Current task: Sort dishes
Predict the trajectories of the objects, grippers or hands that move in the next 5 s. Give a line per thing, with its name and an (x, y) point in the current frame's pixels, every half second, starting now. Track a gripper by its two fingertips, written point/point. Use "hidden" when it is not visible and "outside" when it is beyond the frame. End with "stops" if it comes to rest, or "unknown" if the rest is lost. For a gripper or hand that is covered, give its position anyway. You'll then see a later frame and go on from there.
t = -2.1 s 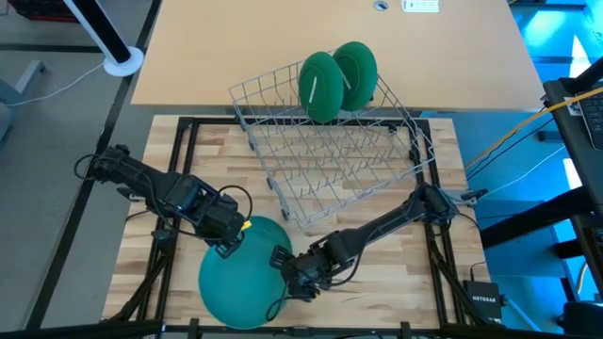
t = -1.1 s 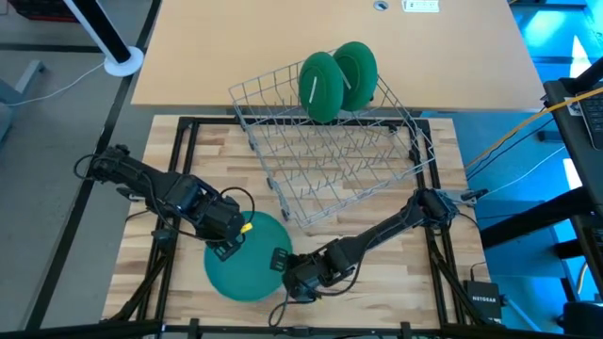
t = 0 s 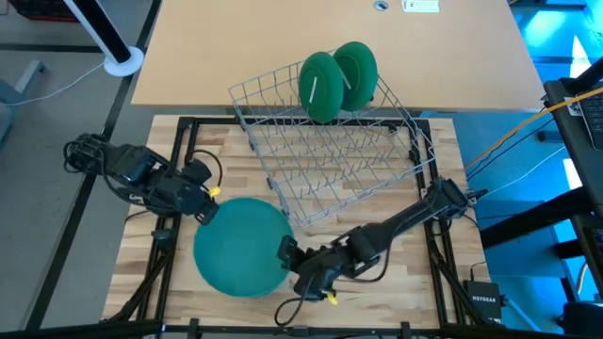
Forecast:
teal plate: (243, 246) (250, 217) (266, 191) (268, 121) (269, 75) (272, 82) (275, 81) (276, 85) (279, 89) (281, 94) (284, 99)
robot's left gripper: (209, 202)/(213, 205) (215, 190)/(218, 193) (208, 145)/(212, 147) (198, 139)/(202, 141) (220, 171)/(223, 174) (231, 187)/(235, 190) (231, 193)/(234, 197) stops
robot's right gripper: (283, 266)/(283, 265) (294, 222)/(293, 220) (308, 215)/(308, 214) (291, 162)/(291, 161) (290, 86)/(290, 86) (277, 82)/(277, 82) (279, 78)/(279, 78) (280, 80)/(280, 80) (283, 86)/(283, 86) (287, 94)/(288, 94) (288, 96)/(290, 96)

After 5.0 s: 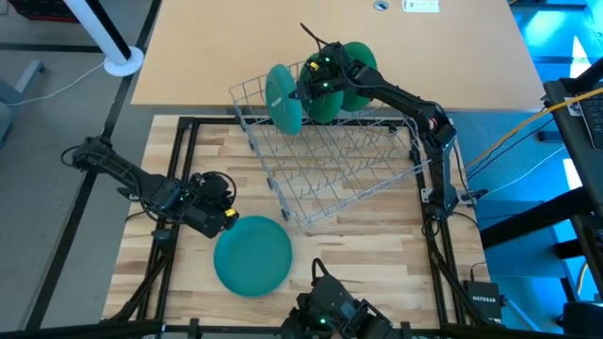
robot's left gripper: (231, 193)/(234, 196) (231, 193)/(234, 196) (231, 193)/(234, 196) (231, 193)/(234, 196) (231, 193)/(234, 196) (231, 193)/(234, 196) (229, 199)/(233, 202) (243, 256)/(244, 260) (245, 296)/(245, 301) (241, 296)/(240, 301) (238, 291)/(237, 296)
robot's right gripper: (288, 96)/(290, 96) (288, 96)/(290, 96) (289, 96)/(295, 96) (293, 102)/(297, 102) (302, 106)/(305, 105) (312, 104)/(316, 102) (323, 131)/(326, 126) (320, 205)/(318, 198) (330, 266)/(326, 258) (318, 299)/(314, 290) (310, 306)/(307, 297)

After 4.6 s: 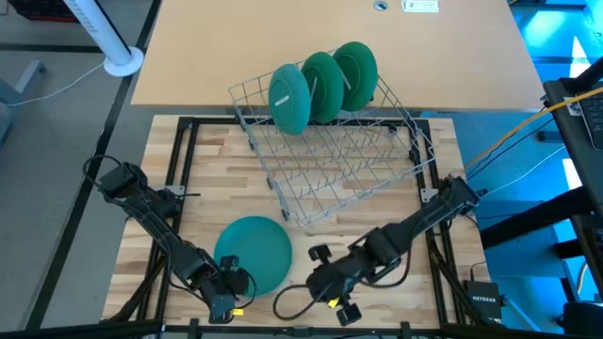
teal plate: (253, 256) (253, 256) (253, 256) (253, 256) (253, 256) (251, 255) (245, 251) (241, 254) (243, 263) stops
robot's left gripper: (239, 293)/(239, 298) (238, 291)/(237, 296) (234, 290)/(233, 295) (231, 287)/(230, 292) (232, 287)/(230, 292) (230, 285)/(229, 289) (229, 286)/(229, 286) (228, 290)/(228, 290) (226, 296)/(226, 296) stops
robot's right gripper: (317, 302)/(313, 293) (309, 306)/(306, 298) (309, 306)/(306, 298) (308, 306)/(306, 298) (308, 306)/(305, 297) (308, 306)/(305, 297) (308, 305)/(305, 297) (303, 307)/(301, 298) (281, 295)/(279, 286) (272, 289)/(270, 281) (270, 290)/(268, 283)

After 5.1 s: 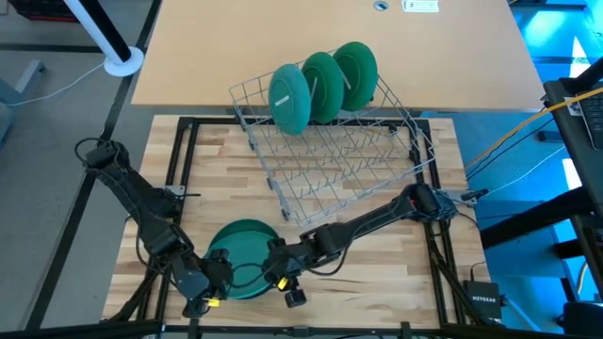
teal plate: (242, 265) (242, 266) (241, 266) (242, 265) (243, 263) (266, 222) (295, 172) (324, 121) (340, 117) (353, 123) (367, 130)
robot's left gripper: (226, 296)/(226, 296) (226, 297)/(226, 297) (226, 297)/(226, 297) (225, 297)/(224, 301) (220, 279)/(219, 281) (202, 251)/(202, 252) (201, 249)/(201, 249) (208, 239)/(208, 239) (219, 245)/(219, 245) (229, 250)/(228, 250) (236, 231)/(236, 231)
robot's right gripper: (270, 289)/(267, 281) (268, 289)/(266, 282) (269, 298)/(267, 291) (266, 296)/(266, 296) (265, 293)/(264, 293) (259, 282)/(259, 281) (269, 253)/(269, 253) (317, 176)/(317, 175) (372, 135)/(373, 134) (401, 135)/(401, 135) (383, 158)/(383, 158)

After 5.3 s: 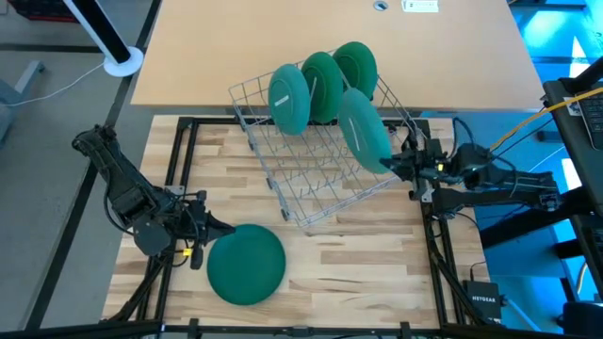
teal plate: (365, 131) (386, 119) (376, 131) (371, 134) (366, 138) (362, 146) (365, 148) (367, 151) stops
robot's right gripper: (380, 160)/(380, 159) (403, 156)/(403, 156) (391, 160)/(391, 160) (382, 158)/(382, 158) (375, 161)/(375, 161) (369, 166)/(370, 165) (369, 168)/(370, 163) (364, 180)/(366, 175) (381, 179)/(384, 173) (401, 164)/(403, 159) (389, 172)/(384, 163)

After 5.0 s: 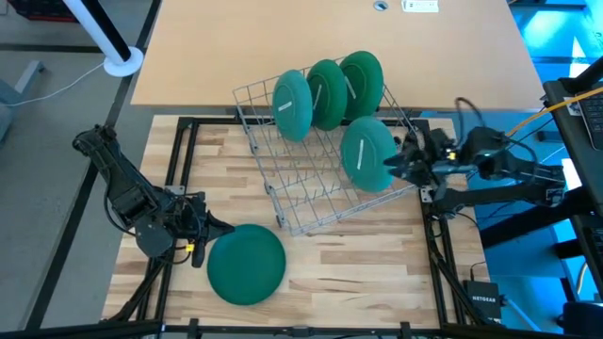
robot's right gripper: (389, 172)/(384, 163) (363, 174)/(358, 164) (333, 230)/(328, 215) (288, 309)/(283, 295) (279, 327)/(273, 316) (269, 305)/(265, 295) (278, 297)/(275, 287) (278, 286)/(276, 277) (277, 283)/(274, 273) (276, 281)/(275, 281) (265, 299)/(265, 299)

